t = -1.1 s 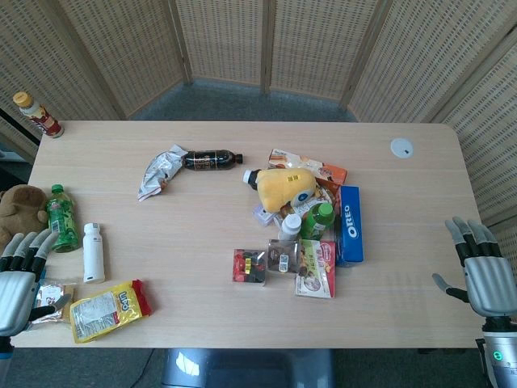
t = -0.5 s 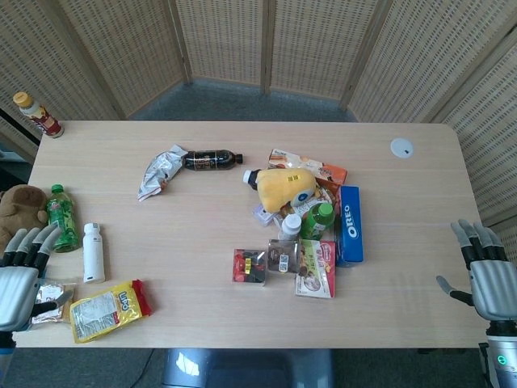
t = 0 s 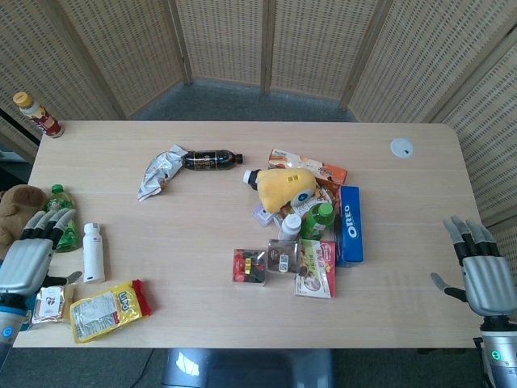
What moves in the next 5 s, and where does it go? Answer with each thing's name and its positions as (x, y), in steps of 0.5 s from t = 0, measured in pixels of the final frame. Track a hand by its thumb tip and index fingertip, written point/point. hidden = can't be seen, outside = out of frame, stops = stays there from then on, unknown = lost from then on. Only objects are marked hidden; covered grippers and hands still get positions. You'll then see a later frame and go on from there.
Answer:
silver foil snack bag: (162, 171) (162, 171) (162, 171) (163, 171) (169, 183) (178, 204) (179, 208) (180, 210) (187, 219) (196, 226) (197, 226)
dark drink bottle: (212, 160) (212, 160) (212, 160) (212, 160) (212, 163) (212, 169) stops
left robot hand: (81, 272)/(75, 210) (111, 238)/(111, 180) (142, 226)/(145, 175) (160, 227)/(159, 183) (168, 240)/(170, 195) (173, 258)/(183, 206) (167, 249)/(177, 198) (168, 250)/(178, 202) (175, 268)/(190, 220) (182, 272)/(200, 223) (186, 260)/(202, 211)
right robot hand: (431, 274)/(445, 221) (441, 276)/(456, 222) (456, 277)/(475, 222) (467, 280)/(491, 226) (466, 280)/(491, 226) (459, 278)/(484, 224) (461, 280)/(486, 226) (464, 282)/(490, 228) (465, 282)/(492, 229) (468, 283)/(495, 230) (471, 285)/(500, 231)

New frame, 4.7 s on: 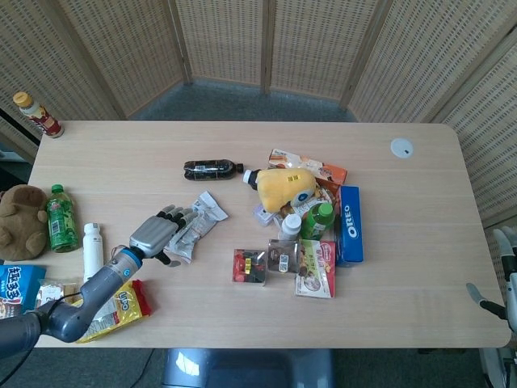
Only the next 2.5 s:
silver foil snack bag: (196, 226) (198, 226) (197, 229) (189, 219) (180, 202) (172, 180)
left robot hand: (179, 264)/(197, 213) (192, 257)/(206, 208) (196, 255)/(208, 215) (188, 241)/(199, 203) (178, 223)/(186, 183) (168, 207)/(174, 160)
right robot hand: (468, 284)/(495, 230) (474, 286)/(504, 233) (476, 286)/(508, 234) (471, 285)/(501, 232) (464, 284)/(493, 230) (459, 284)/(486, 230)

